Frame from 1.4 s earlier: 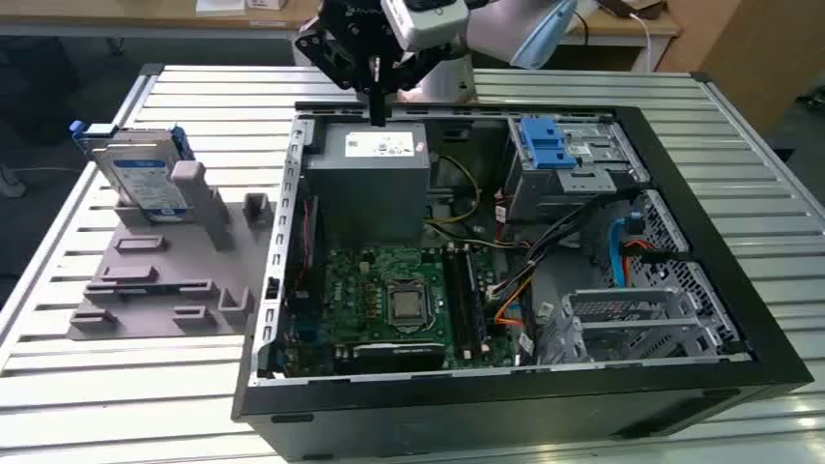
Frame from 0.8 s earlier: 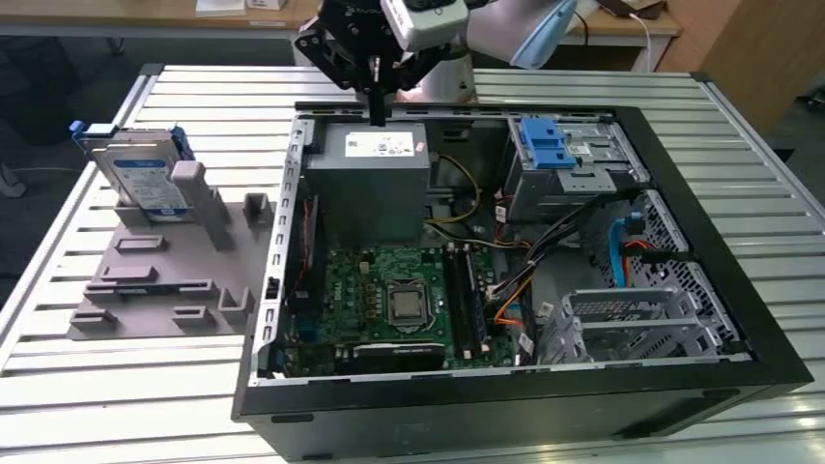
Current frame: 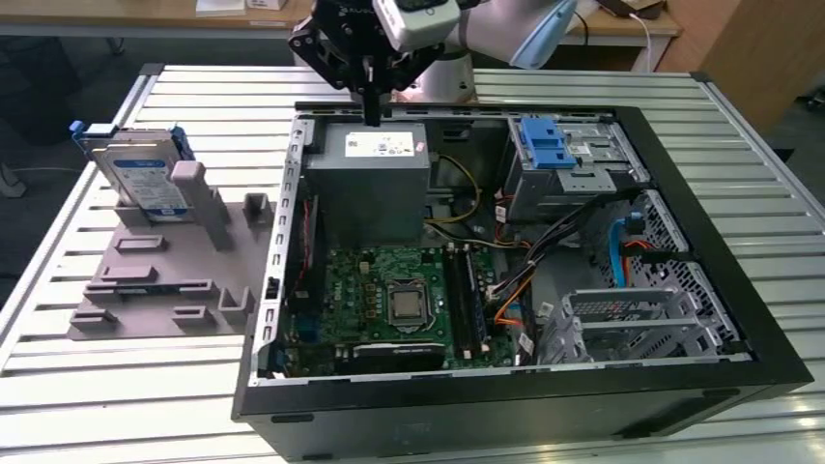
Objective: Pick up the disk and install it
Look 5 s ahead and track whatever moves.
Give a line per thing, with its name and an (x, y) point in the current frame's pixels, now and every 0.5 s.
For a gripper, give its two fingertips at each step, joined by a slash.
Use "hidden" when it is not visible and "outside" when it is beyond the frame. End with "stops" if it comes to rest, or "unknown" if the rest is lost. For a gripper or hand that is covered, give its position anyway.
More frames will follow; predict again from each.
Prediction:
gripper: (376, 122)/(375, 122) (372, 122)/(372, 122) (368, 123)/(368, 123) (365, 123)/(365, 123) (360, 123)/(360, 123) (356, 123)/(355, 123) (349, 123)/(348, 123) (341, 123)/(341, 123) (337, 120)/(336, 120) (333, 118)/(332, 118) (328, 117)/(328, 117)

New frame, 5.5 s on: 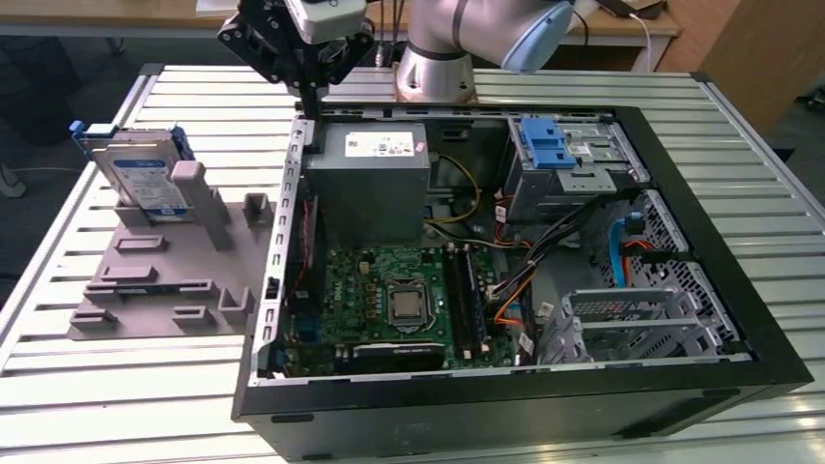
gripper: (319, 117)/(318, 116) (318, 117)/(318, 116) (316, 116)/(316, 116) (312, 114)/(311, 114) (306, 112)/(306, 112) (300, 110)/(299, 110) (294, 108)/(294, 108) (289, 107)/(288, 107) (284, 105)/(283, 105) (280, 104)/(280, 104) (276, 103)/(275, 103)

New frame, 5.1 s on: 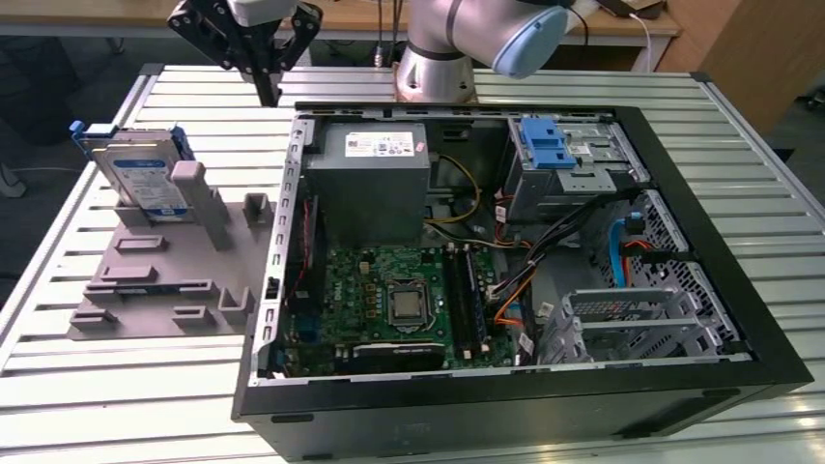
gripper: (275, 103)/(274, 103) (270, 102)/(269, 102) (265, 101)/(264, 101) (262, 103)/(262, 103) (259, 102)/(259, 102) (254, 101)/(254, 101) (249, 100)/(249, 100) (244, 99)/(243, 99) (239, 98)/(238, 98) (233, 97)/(232, 97) (227, 96)/(226, 96)

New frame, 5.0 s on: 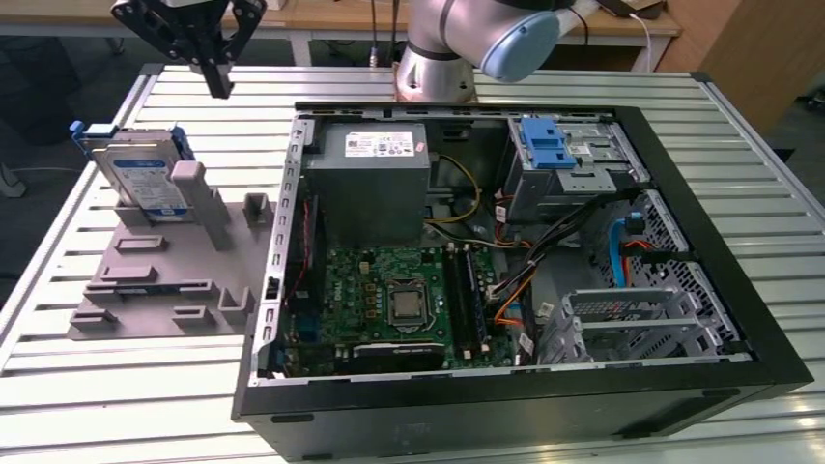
gripper: (227, 96)/(226, 96) (221, 95)/(220, 95) (215, 94)/(215, 94) (211, 93)/(210, 93) (210, 93)/(210, 93) (209, 93)/(208, 93) (206, 94)/(206, 94) (203, 94)/(203, 94) (200, 94)/(200, 94) stops

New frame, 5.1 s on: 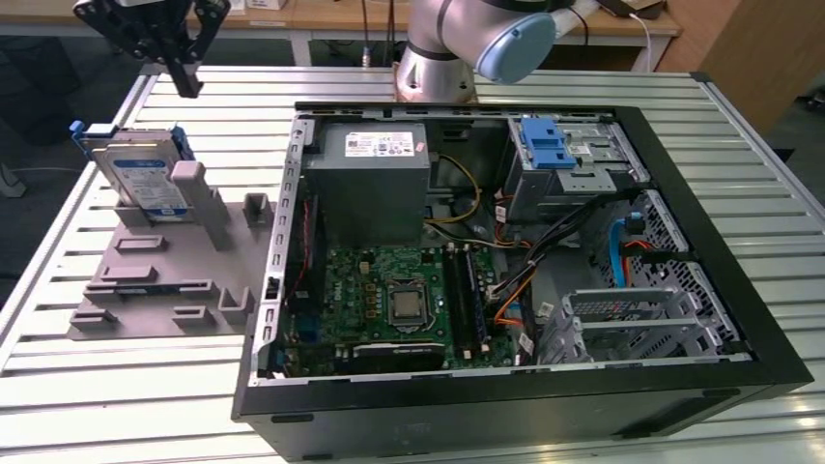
gripper: (195, 95)/(195, 95) (193, 95)/(192, 95) (187, 96)/(186, 96) (179, 96)/(178, 96) (172, 94)/(171, 94) (165, 93)/(164, 93) (157, 92)/(156, 92) (150, 92)/(150, 92) (150, 92)/(150, 92) (141, 92)/(141, 92) (133, 93)/(132, 93)

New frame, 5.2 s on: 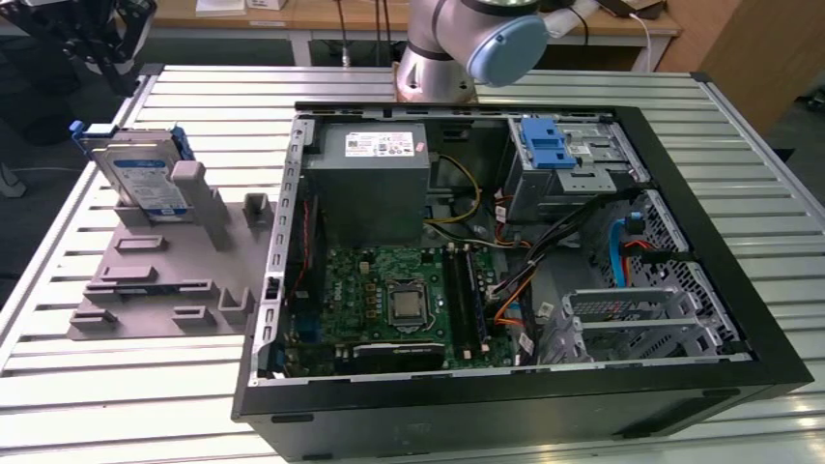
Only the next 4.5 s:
gripper: (131, 94)/(130, 94) (128, 94)/(128, 94) (128, 94)/(127, 94) (120, 95)/(119, 94) (115, 96)/(114, 96) (111, 98)/(111, 98) (105, 100)/(104, 100) (101, 101)/(101, 101) (98, 101)/(97, 101) (92, 102)/(91, 102)

